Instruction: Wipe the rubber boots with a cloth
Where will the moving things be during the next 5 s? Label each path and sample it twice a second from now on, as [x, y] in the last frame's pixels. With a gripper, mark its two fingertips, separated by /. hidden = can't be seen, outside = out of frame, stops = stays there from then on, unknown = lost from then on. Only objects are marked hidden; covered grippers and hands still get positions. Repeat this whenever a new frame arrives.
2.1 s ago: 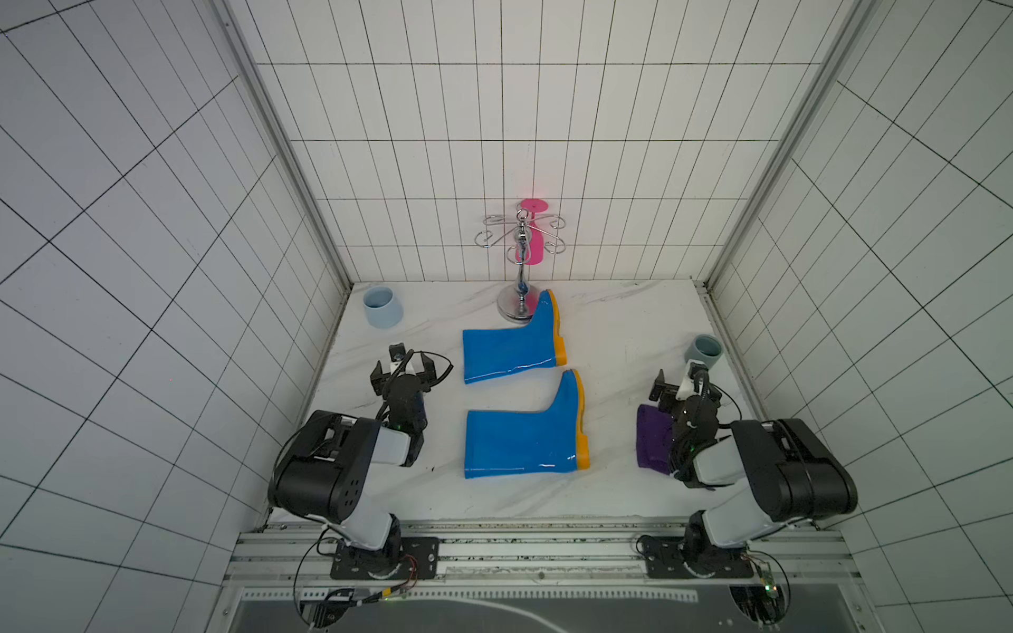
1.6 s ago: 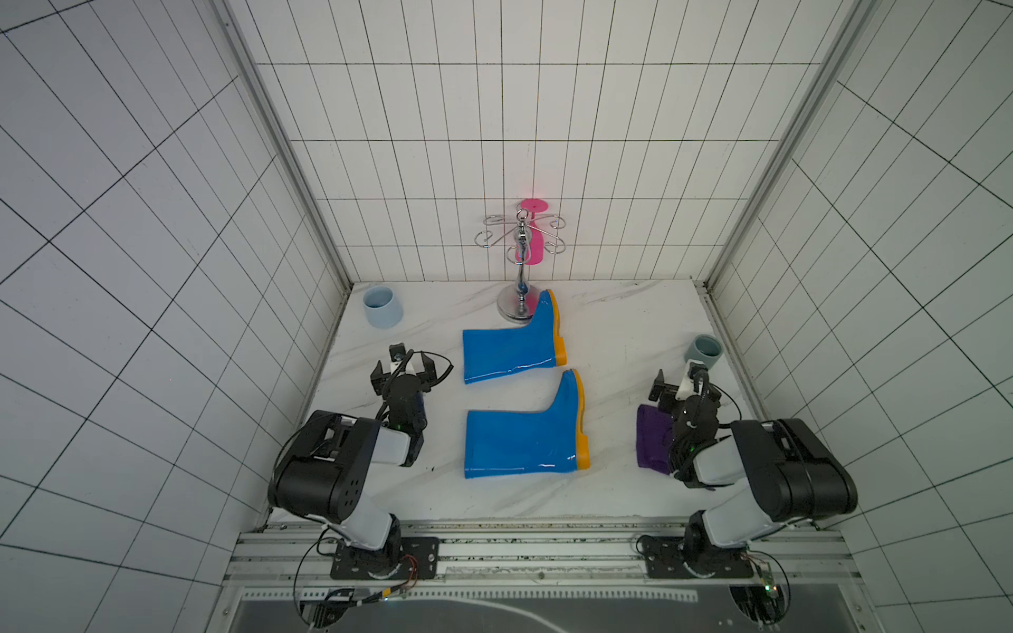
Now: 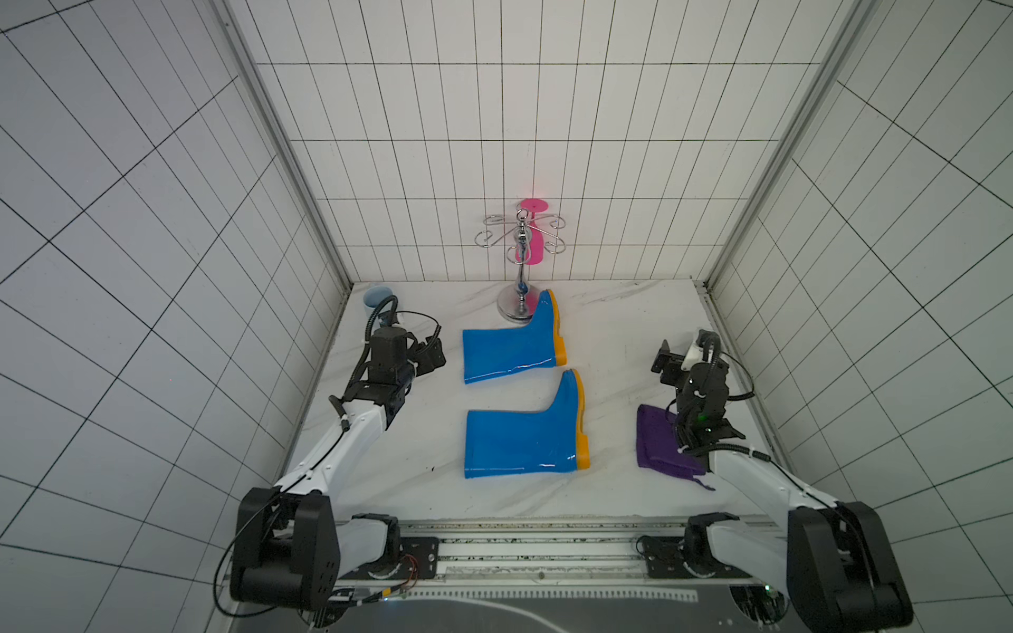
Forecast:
purple cloth: [671, 442] [671, 442] [671, 442] [671, 442] [671, 442] [671, 442] [671, 442] [671, 442] [668, 440] [653, 434] [626, 425]
left gripper: [434, 335]/[443, 356] [438, 377]/[443, 397] [464, 415]/[462, 435] [467, 421]/[466, 437] [471, 427]/[470, 438] [475, 434]/[473, 440] [475, 436]/[473, 441] stops
right gripper: [662, 342]/[692, 348] [647, 370]/[673, 375] [647, 396]/[671, 402] [642, 396]/[667, 402] [636, 396]/[664, 403] [630, 396]/[660, 404] [630, 410]/[662, 419] [639, 426]/[669, 440] [648, 436]/[667, 444] [646, 436]/[653, 441] [626, 426]/[632, 431]

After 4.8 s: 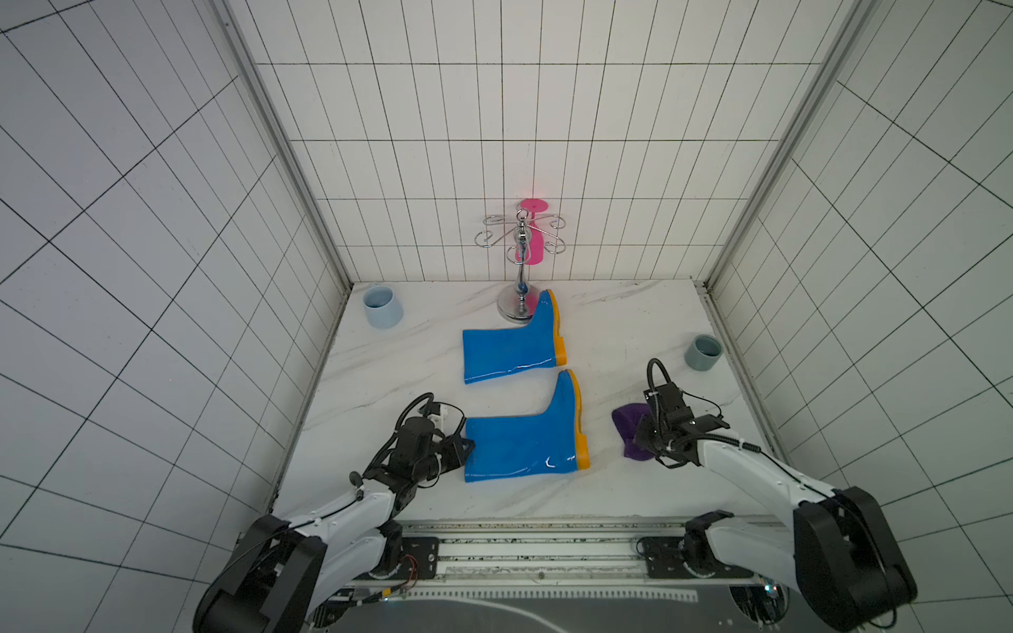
purple cloth: [639, 430] [601, 415] [575, 414] [561, 423] [547, 432] [522, 436] [487, 434] [510, 428] [549, 449] [536, 454] [497, 467]
right gripper: [638, 434]/[644, 438] [603, 411]/[608, 418] [580, 412]/[584, 418] [561, 420]/[566, 426] [543, 428]/[547, 434] [519, 433]/[522, 439] [491, 433]/[494, 439] [516, 425]/[519, 431] [554, 445]/[557, 452] [535, 449]/[538, 456] [494, 462]/[498, 468]

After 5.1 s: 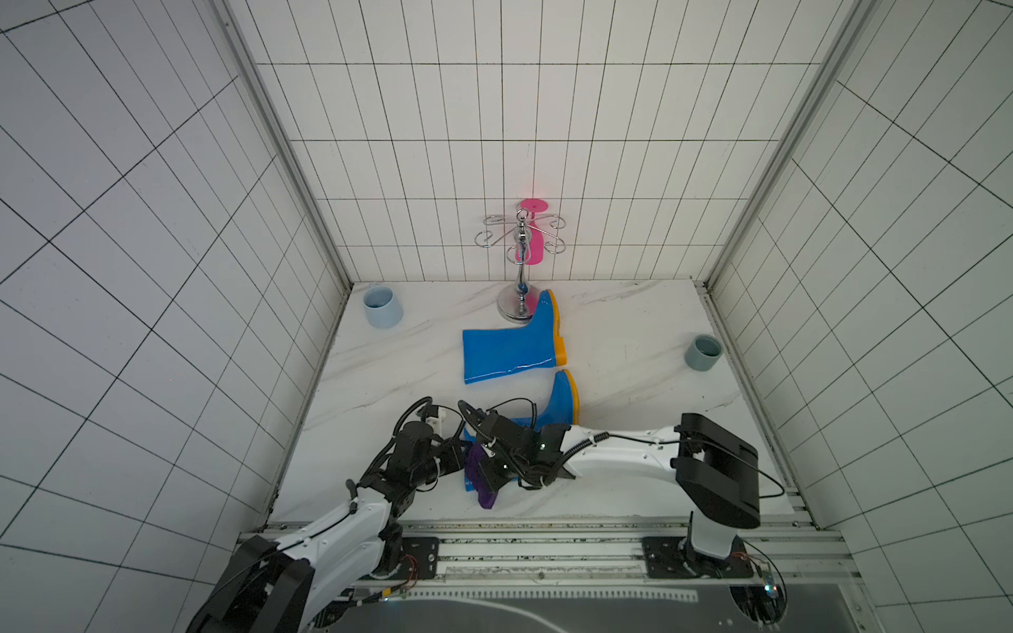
purple cloth: [489, 470] [506, 459] [527, 471] [545, 482] [500, 492] [491, 471] [502, 440] [500, 444] [533, 442] [551, 431] [550, 408]
right gripper: [486, 465]/[489, 472] [514, 455]/[517, 461] [530, 467]/[533, 473] [542, 478]/[545, 485] [500, 484]/[503, 491] [492, 465]/[495, 471] [511, 438]/[514, 445] [507, 442]/[510, 449] [534, 442]/[538, 448] [551, 431]/[554, 437] [551, 407]/[554, 413]

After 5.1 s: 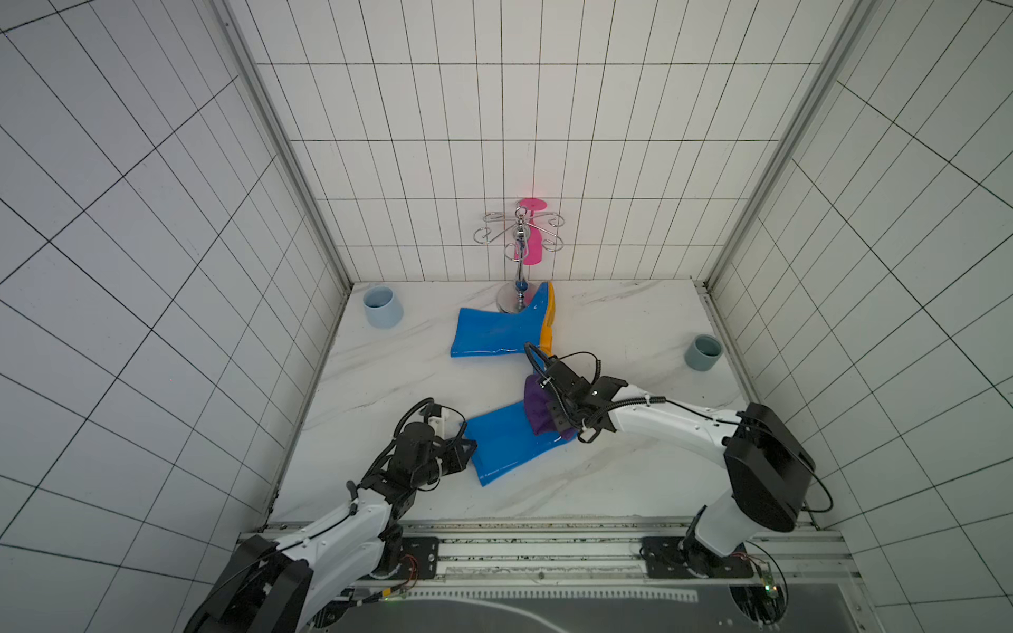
purple cloth: [549, 405] [544, 383] [540, 365] [545, 382] [551, 417] [554, 442] [545, 450] [526, 464] [518, 453] [609, 396] [635, 399]
left gripper: [476, 443]/[475, 448] [476, 443]/[475, 448] [476, 442]/[474, 447] [471, 440]/[470, 444] [469, 439]/[468, 444] [470, 440]/[469, 445] [469, 439]/[468, 444] [469, 438]/[467, 443] [469, 437]/[467, 442] [470, 424]/[469, 429] [469, 404]/[468, 408]
right gripper: [551, 404]/[554, 410] [546, 383]/[549, 389] [539, 366]/[543, 373] [544, 383]/[548, 389] [551, 418]/[554, 424] [554, 443]/[557, 449] [541, 450]/[544, 456] [520, 465]/[523, 471] [521, 454]/[524, 461] [616, 400]/[620, 407] [636, 402]/[641, 408]

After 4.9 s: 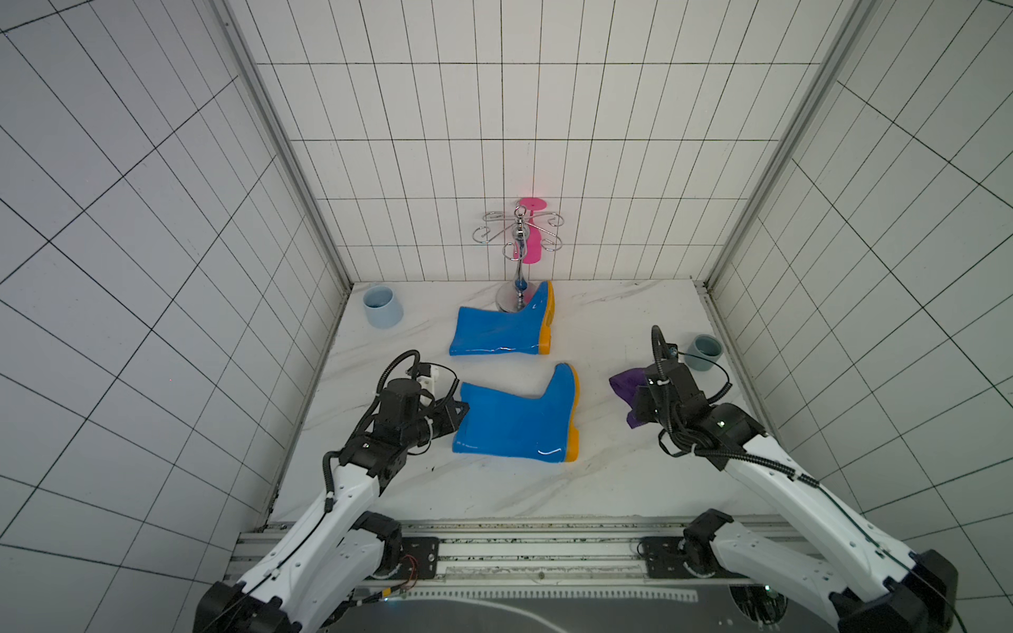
blue rubber boot with orange sole: [521, 419] [516, 413] [473, 402] [469, 411] [476, 421] [508, 432] [542, 432] [556, 434] stops
purple cloth: [636, 394] [632, 419] [630, 418] [631, 414] [633, 410] [650, 405] [661, 405] stops
left gripper: [470, 405]/[469, 410] [467, 397]/[465, 402] [446, 378]/[445, 383] [474, 391]/[473, 397] [516, 411]/[515, 417] [565, 433]/[563, 440] [605, 436]/[601, 442] [610, 411]/[600, 441] [551, 372]/[539, 398] [533, 380]/[522, 404] [525, 400]/[515, 421]
right gripper: [638, 399]/[643, 405] [630, 415]/[635, 421] [630, 413]/[635, 419] [632, 410]/[636, 417] [636, 407]/[641, 414] [653, 406]/[658, 412] [664, 406]/[668, 413] stops

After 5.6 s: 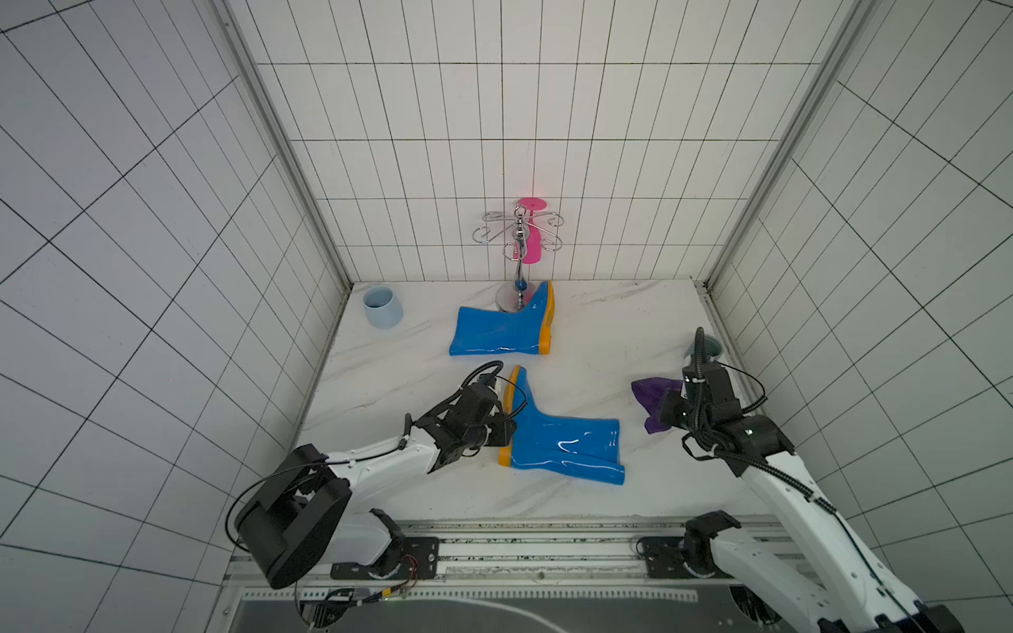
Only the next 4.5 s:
purple cloth: [657, 402] [592, 423] [552, 423] [541, 420] [553, 433] [592, 433] [615, 429] [582, 429] [542, 438] [559, 438]
right gripper: [662, 405]/[666, 411] [602, 427]/[606, 434] [551, 426]/[556, 432] [536, 425]/[541, 431] [548, 438]/[553, 444] [590, 436]/[595, 443] [618, 434]/[623, 440] [582, 429]/[587, 435] [535, 441]/[540, 447] [558, 442]/[563, 448]

